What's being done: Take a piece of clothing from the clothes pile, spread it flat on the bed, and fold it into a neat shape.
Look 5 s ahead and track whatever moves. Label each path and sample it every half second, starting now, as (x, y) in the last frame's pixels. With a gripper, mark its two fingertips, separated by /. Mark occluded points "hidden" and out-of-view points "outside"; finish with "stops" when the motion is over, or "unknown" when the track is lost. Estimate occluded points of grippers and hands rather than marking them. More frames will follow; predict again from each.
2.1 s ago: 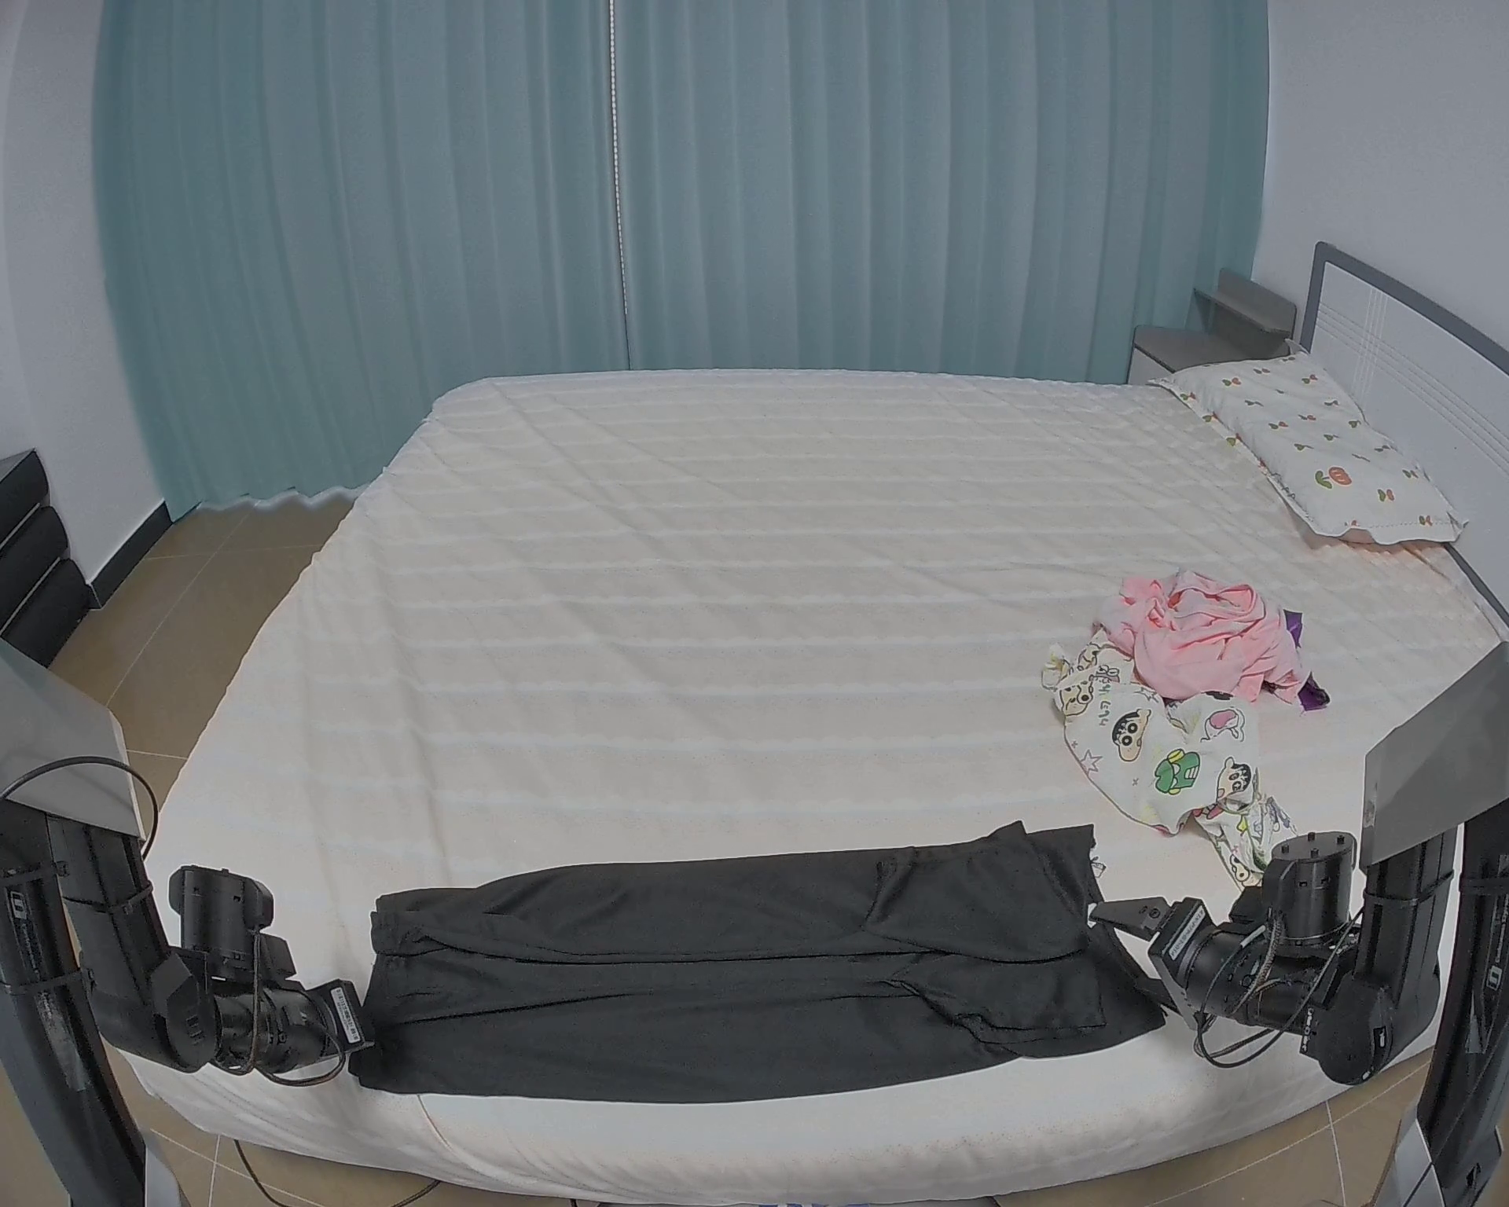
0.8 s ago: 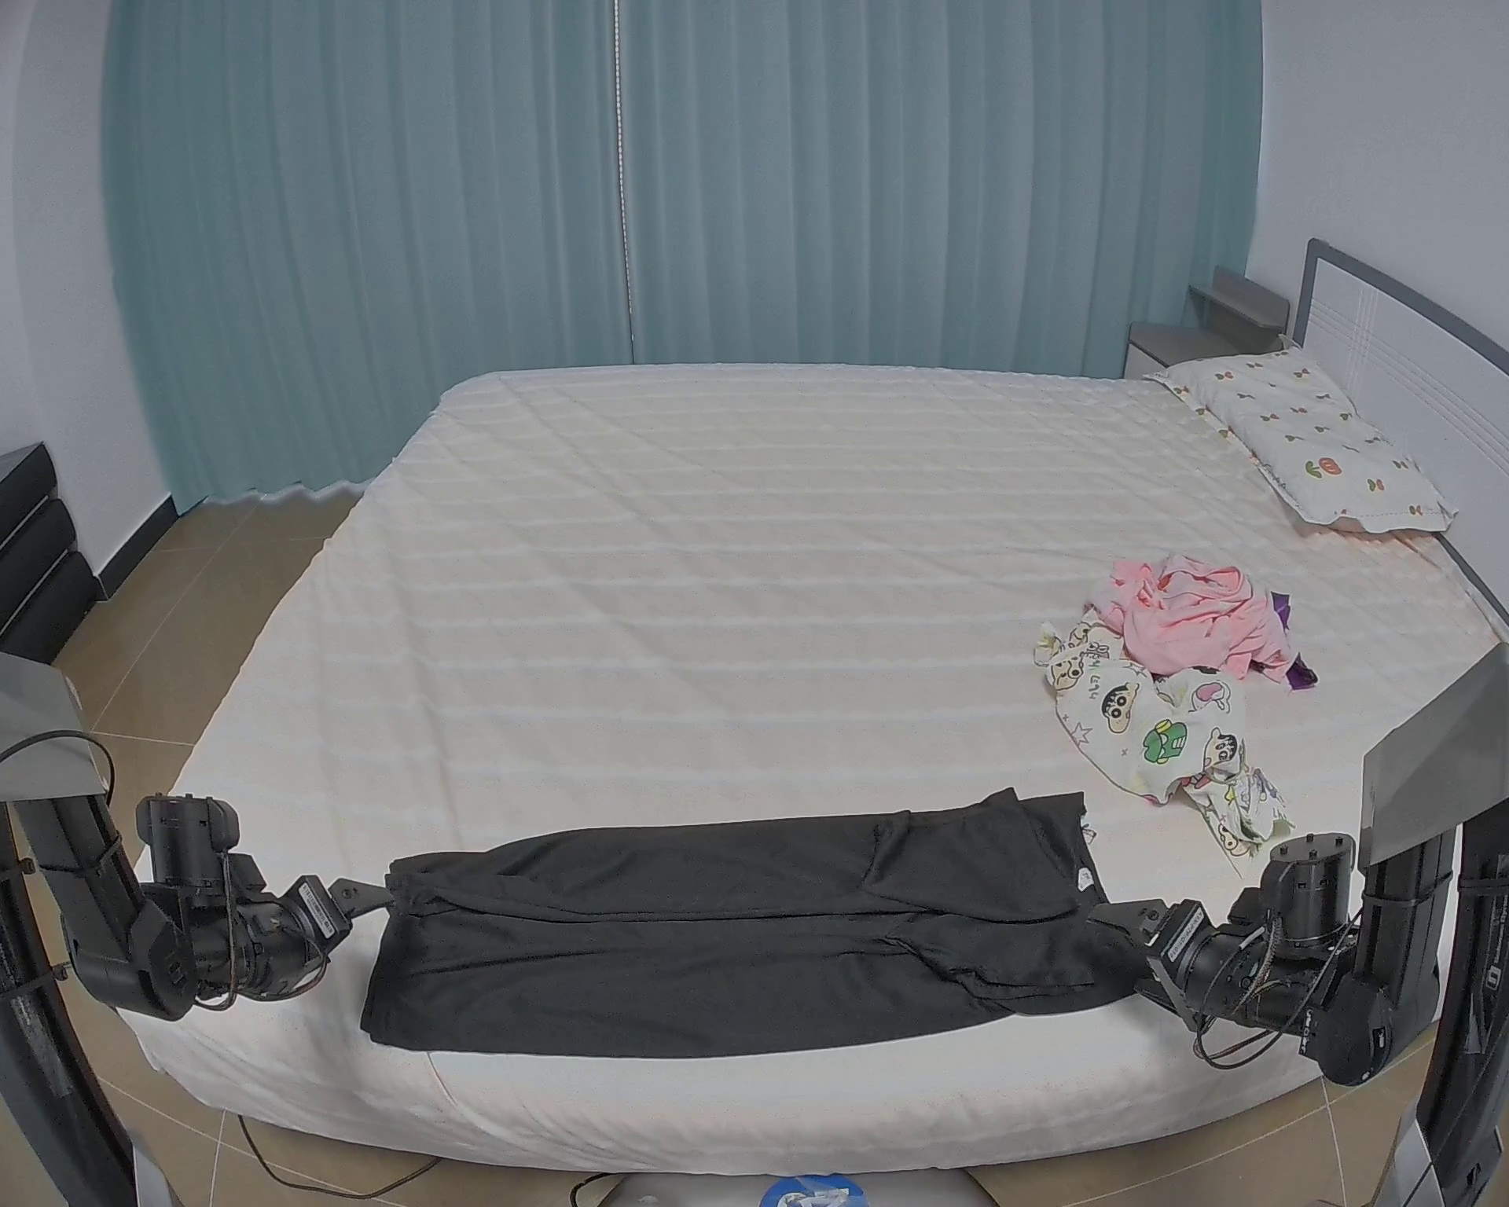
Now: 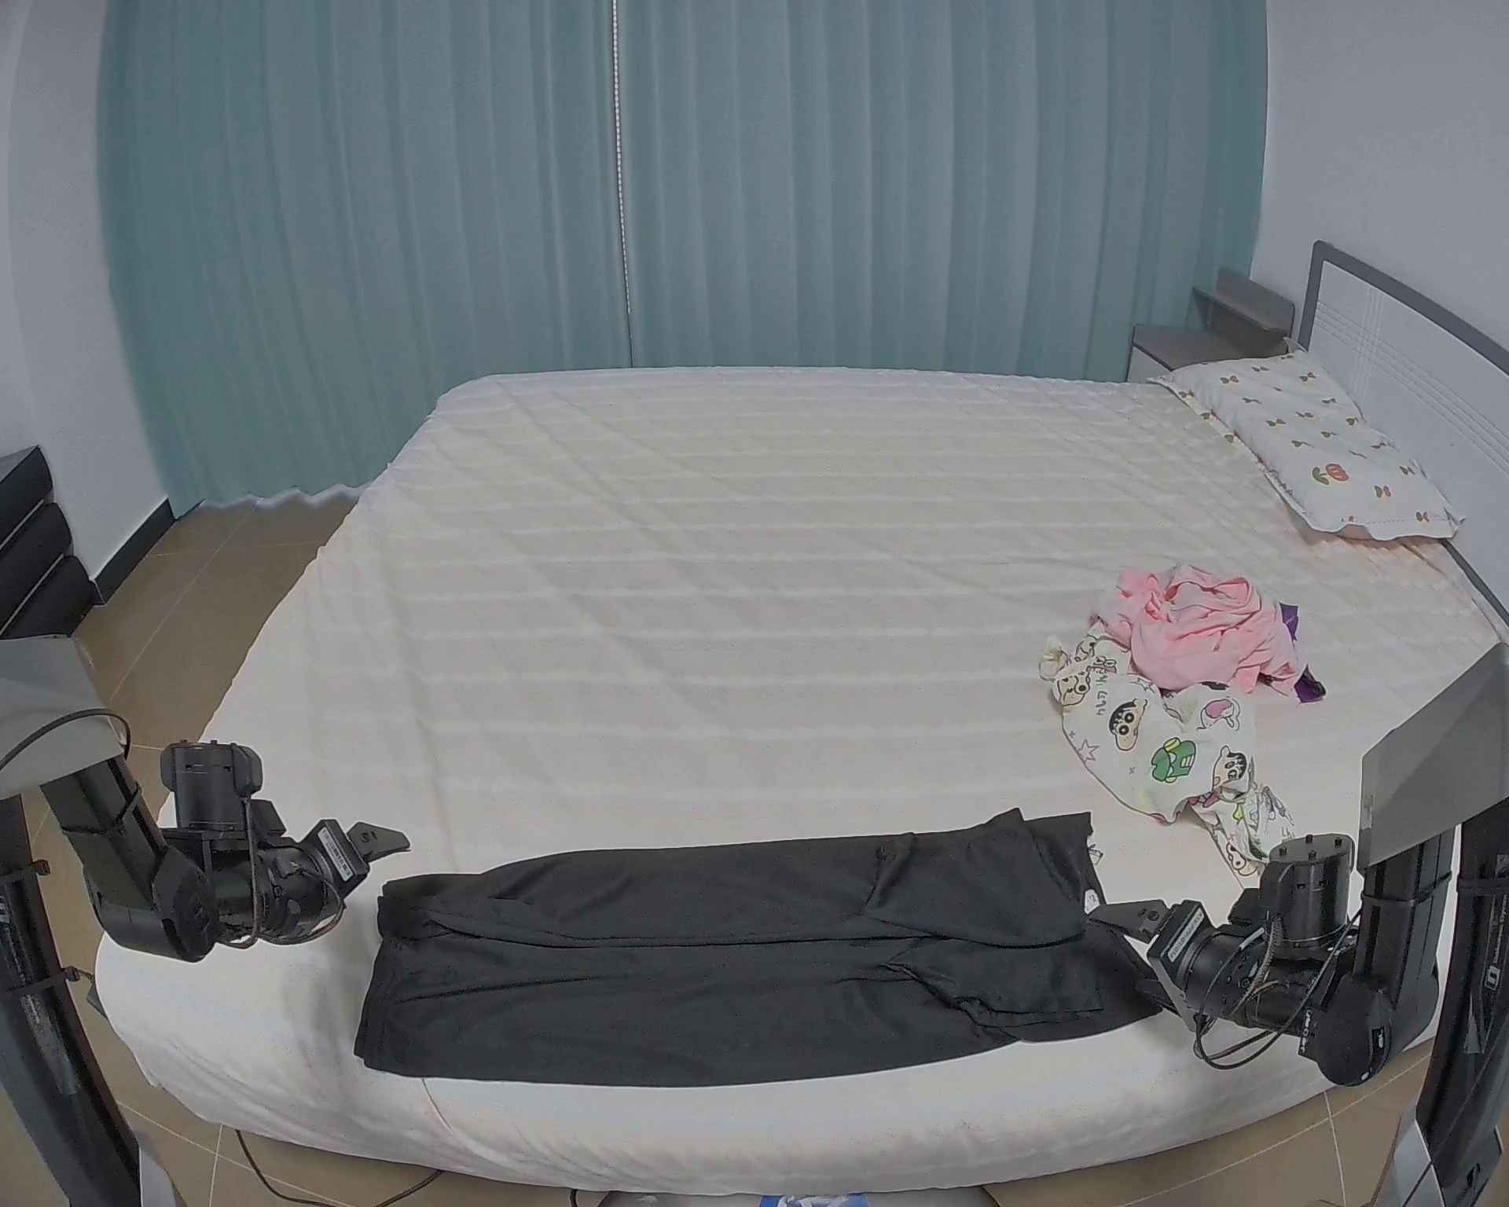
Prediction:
robot's left gripper: (348, 901)/(412, 845) (391, 897)/(424, 875) (390, 864)/(394, 862) (368, 872)/(402, 843) (360, 865)/(422, 806) (462, 852)/(533, 790) (503, 895)/(582, 841) (467, 923)/(552, 875) (418, 903)/(502, 848) (395, 896)/(475, 839) (360, 921)/(445, 867)

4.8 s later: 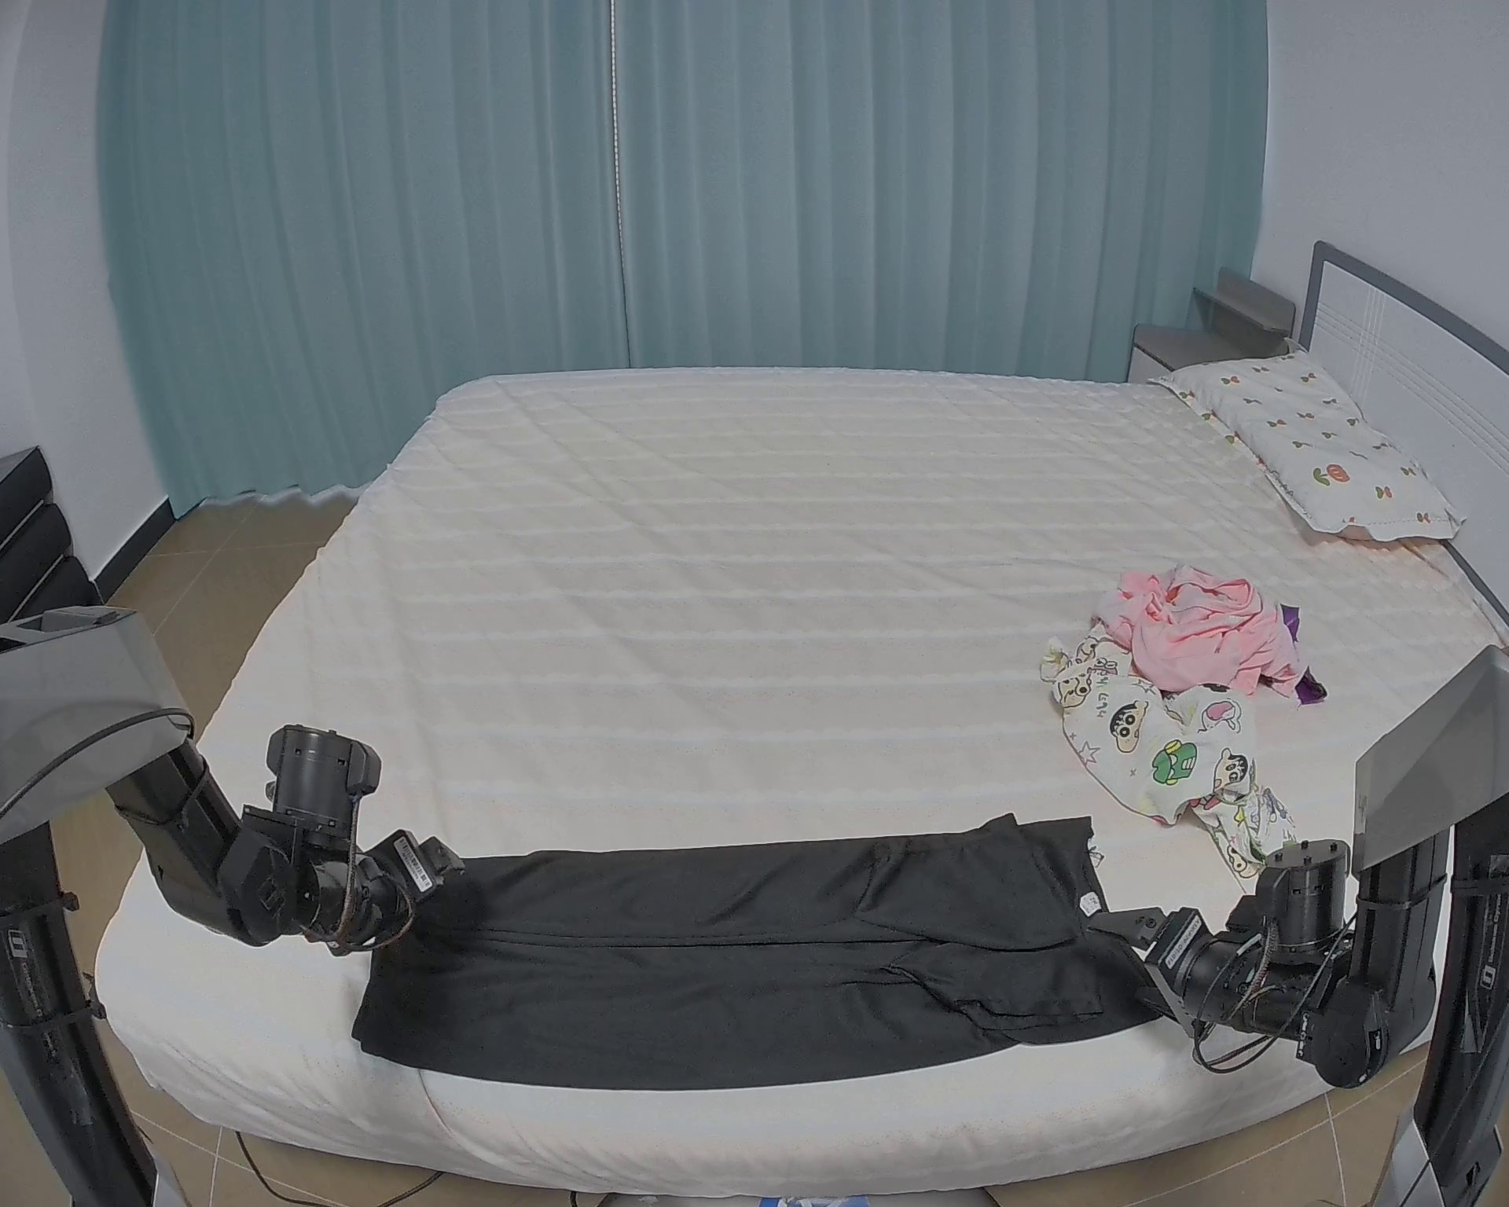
robot's left gripper: (372, 928)/(455, 873) (371, 871)/(450, 810) (384, 940)/(463, 885) (365, 945)/(443, 890) (350, 919)/(431, 895) (381, 923)/(463, 904) (423, 926)/(436, 924) (419, 915)/(425, 913) (408, 886)/(414, 883) stops

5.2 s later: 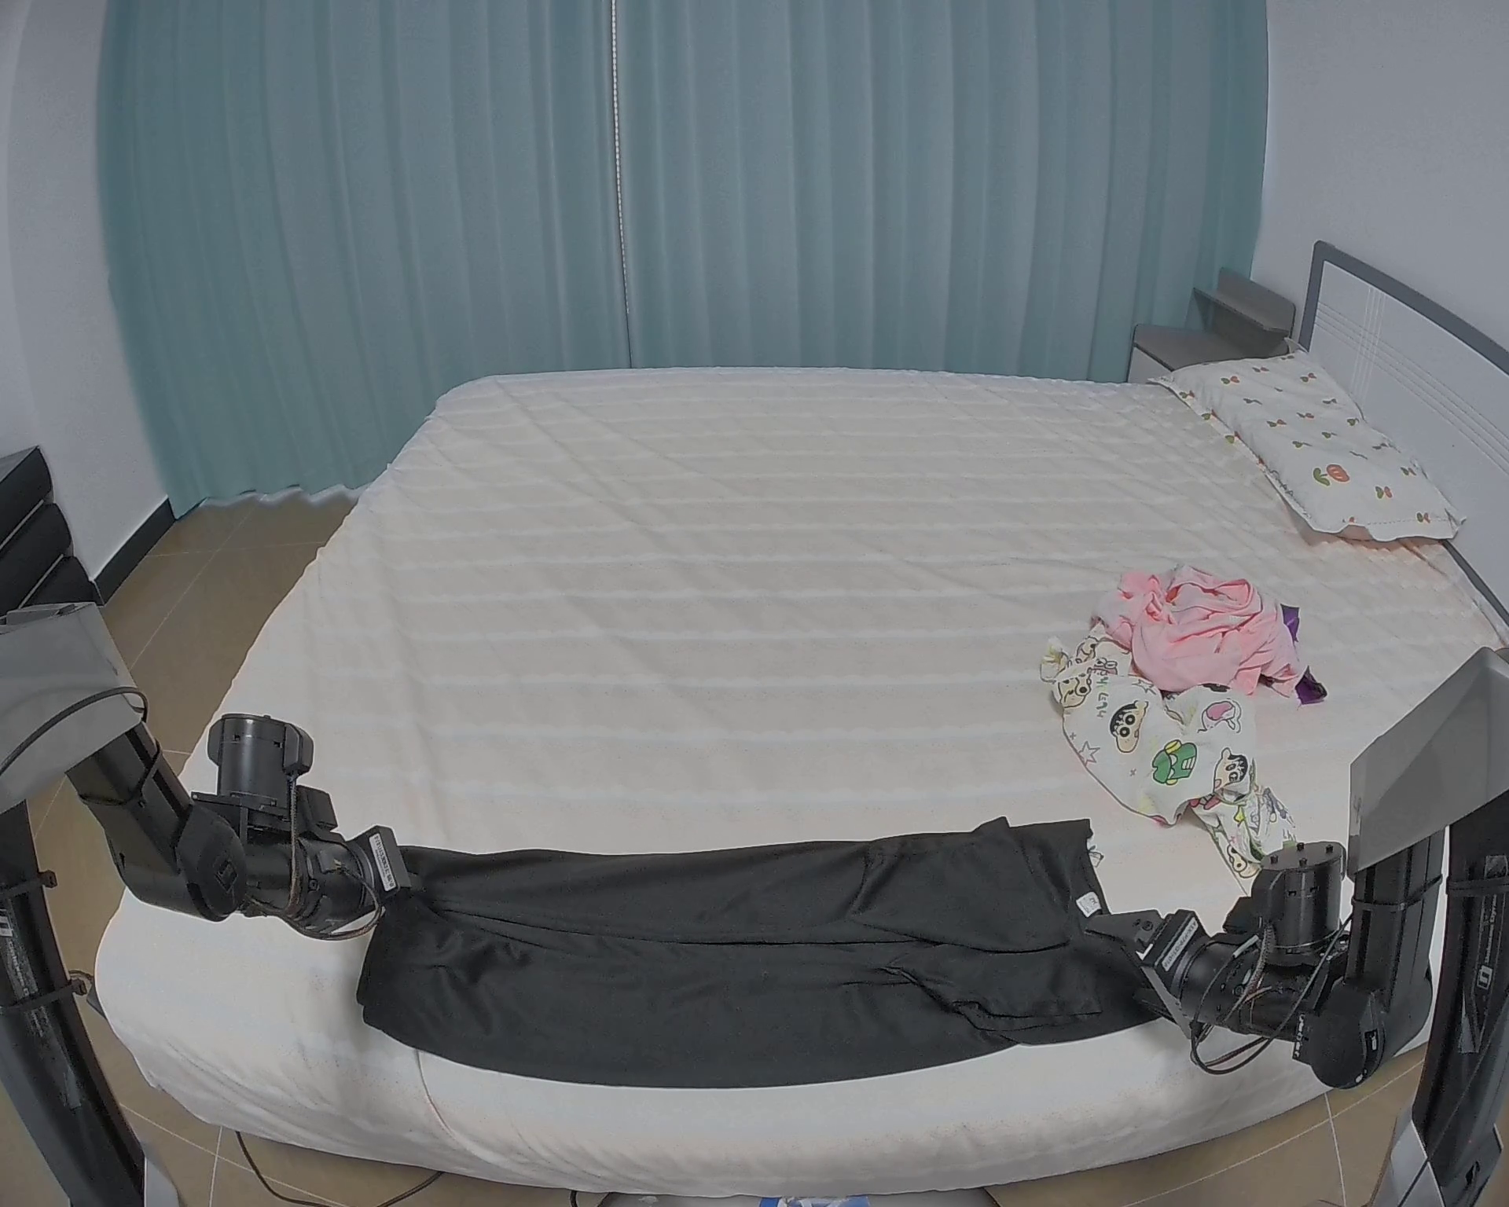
black trousers: (757, 955) (757, 917) (754, 910) (714, 910) (666, 910) (611, 913) (575, 919) (575, 919) (645, 923) (714, 926) (769, 937)
robot's left gripper: (414, 886)/(420, 883) (422, 869)/(427, 865) (454, 857)/(460, 853) (521, 839)/(529, 834) (610, 824)/(618, 818) (670, 816)/(678, 810) (639, 845)/(726, 768) (527, 857)/(595, 761) (443, 871)/(492, 769) (433, 880)/(481, 779) (428, 895)/(478, 798)
robot's right gripper: (1095, 921)/(1140, 987) (1095, 920)/(1140, 987) (1095, 919)/(1140, 986) (1095, 920)/(1140, 986) (1094, 921)/(1139, 987) (1093, 920)/(1139, 986) (1093, 923)/(1138, 989) (1084, 912)/(1136, 973) (999, 901)/(1079, 932) (864, 881)/(968, 901) (819, 890)/(930, 903)

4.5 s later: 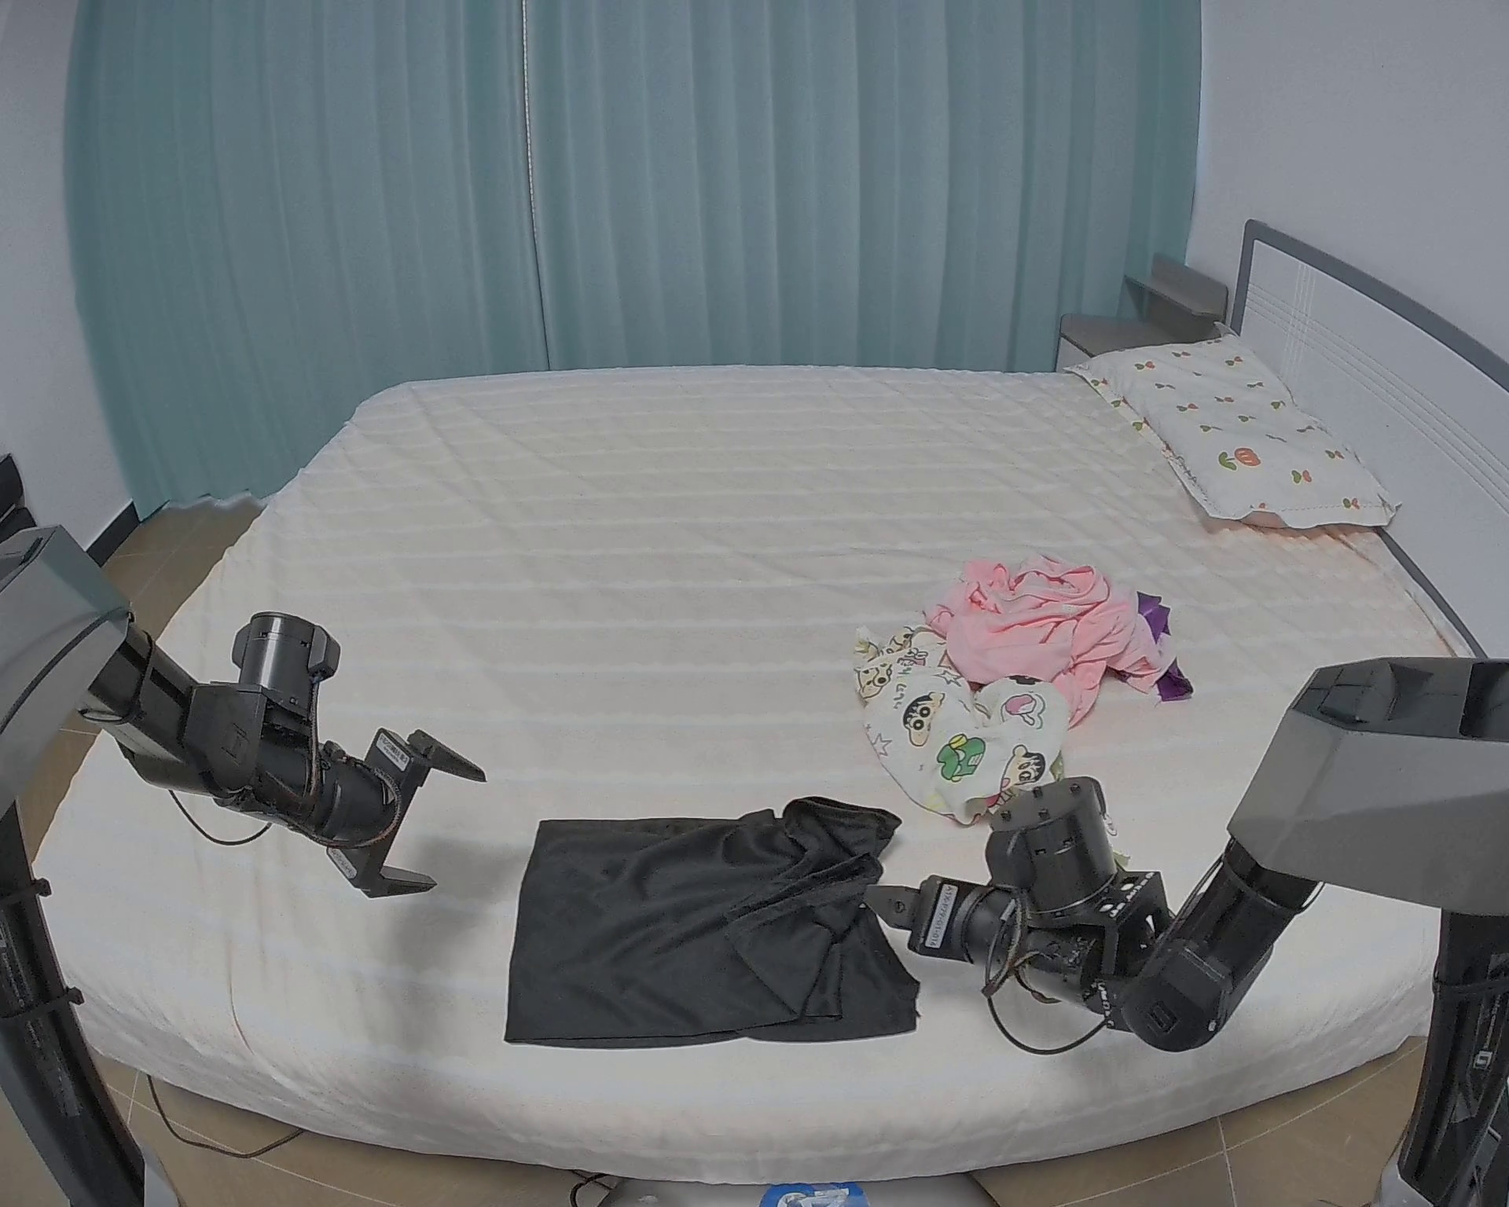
black trousers: (714, 926) (769, 937) (802, 943) stops
robot's right gripper: (864, 881)/(968, 901) (819, 890)/(930, 903) (853, 917)/(899, 917) (960, 953)/(966, 953) (997, 984)/(1059, 985) (971, 938)/(1064, 949) (945, 953)/(1018, 968) (1013, 994)/(1018, 995) (994, 962)/(1069, 977) (954, 841)/(1034, 871) (973, 808)/(979, 811)

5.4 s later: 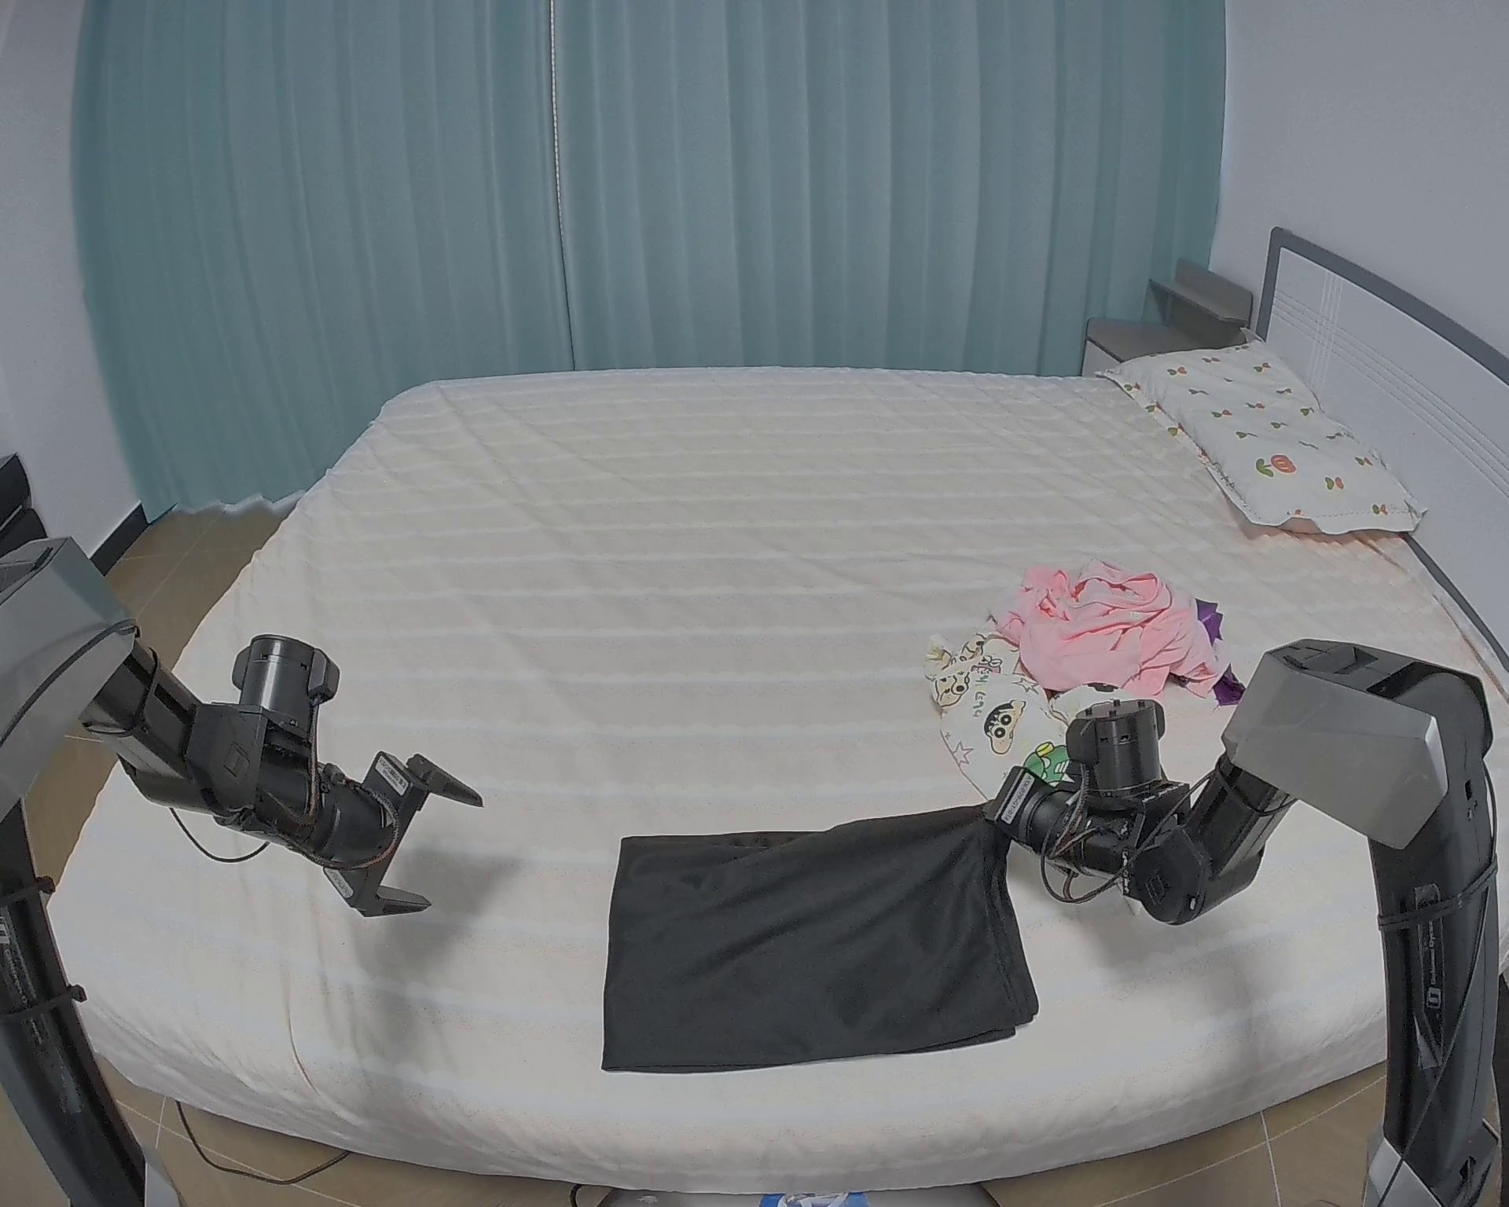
black trousers: (818, 941) (820, 941) (820, 941) (820, 941) (820, 943) (820, 943) (820, 943) (820, 943) (823, 944) (835, 944) (850, 914)
robot's right gripper: (997, 799)/(1000, 801) (981, 784)/(1030, 822) (989, 876)/(1060, 914) (1014, 988)/(1020, 990) (1014, 1001)/(1039, 1007) (978, 933)/(1049, 955) (942, 910)/(1014, 926) (899, 925)/(949, 930) (915, 925)/(922, 925) (949, 925)/(956, 925) (966, 893)/(973, 894)

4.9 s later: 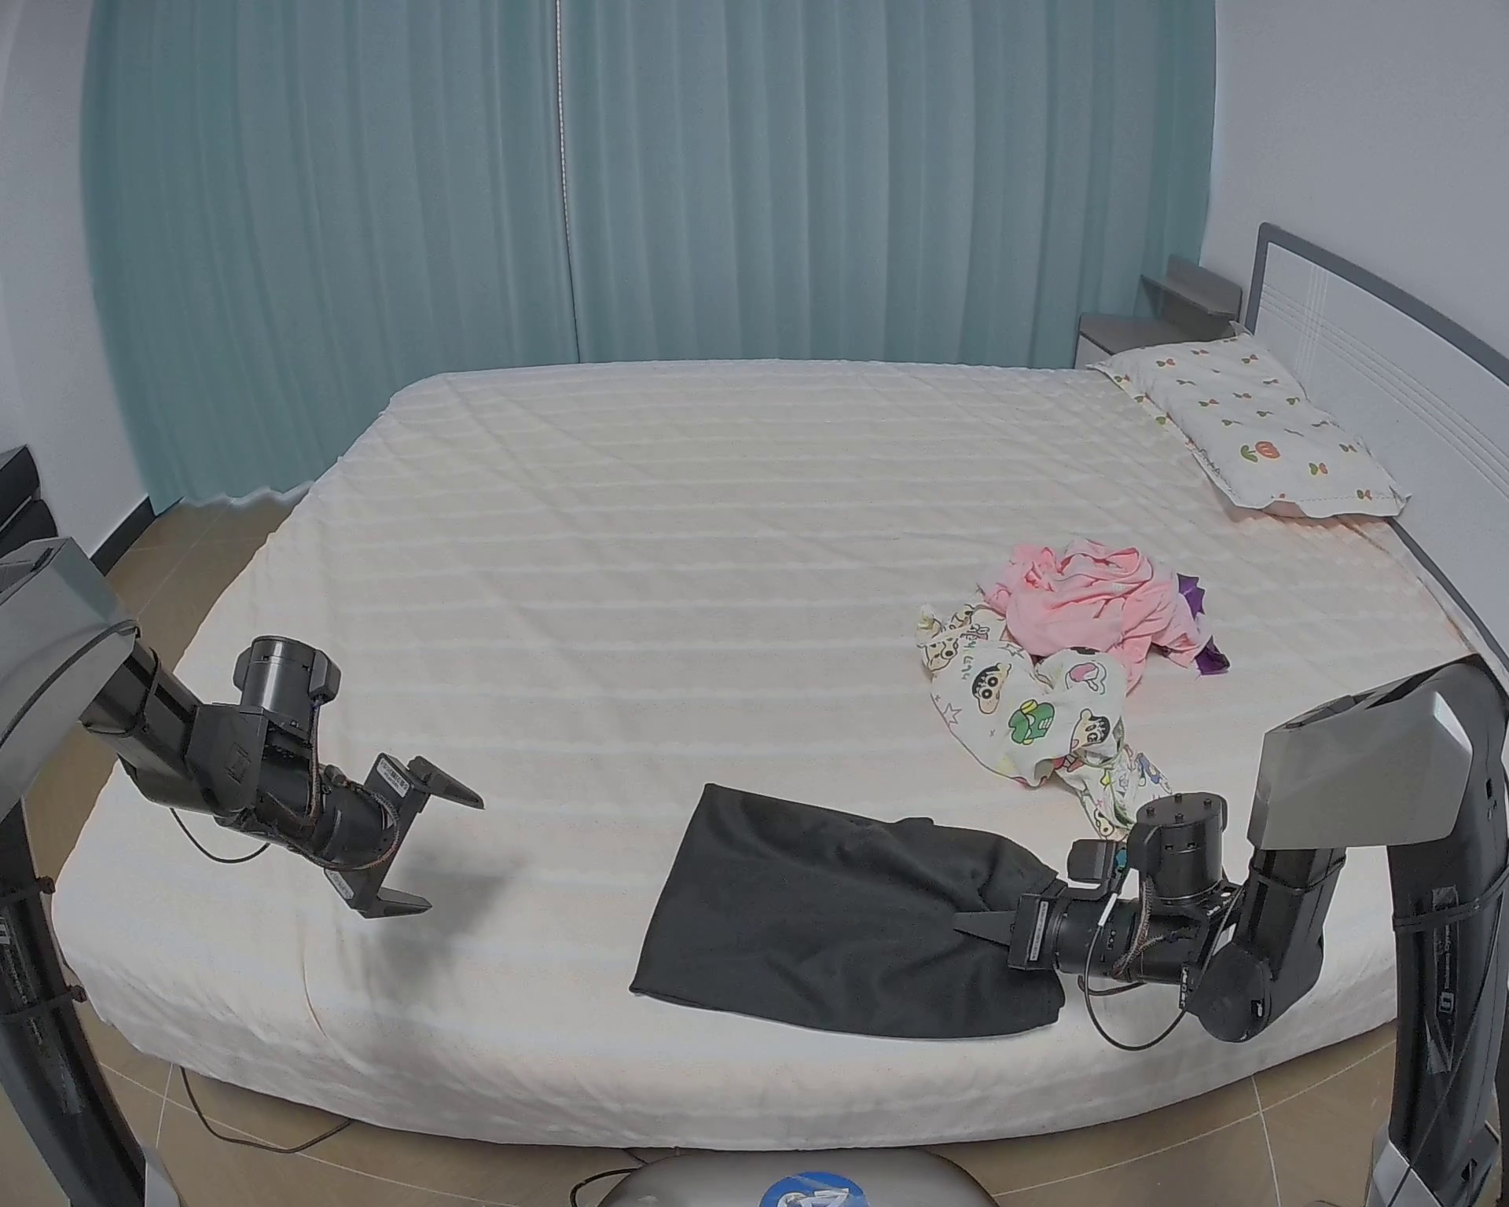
black trousers: (844, 919) (872, 891) (887, 884) (916, 884) (943, 886) (955, 888) (939, 894) (917, 901) (905, 921) (910, 954) (910, 962)
robot's right gripper: (963, 907)/(970, 907) (988, 856)/(995, 858) (1005, 834)/(1011, 835) (1040, 823)/(1046, 825) (1070, 822)/(1076, 824) (1083, 825)/(1089, 827) (1058, 839)/(1096, 853) (1061, 804)/(1109, 839) (1002, 803)/(1049, 848) (1010, 816)/(1045, 851) (1046, 831)/(1048, 834)

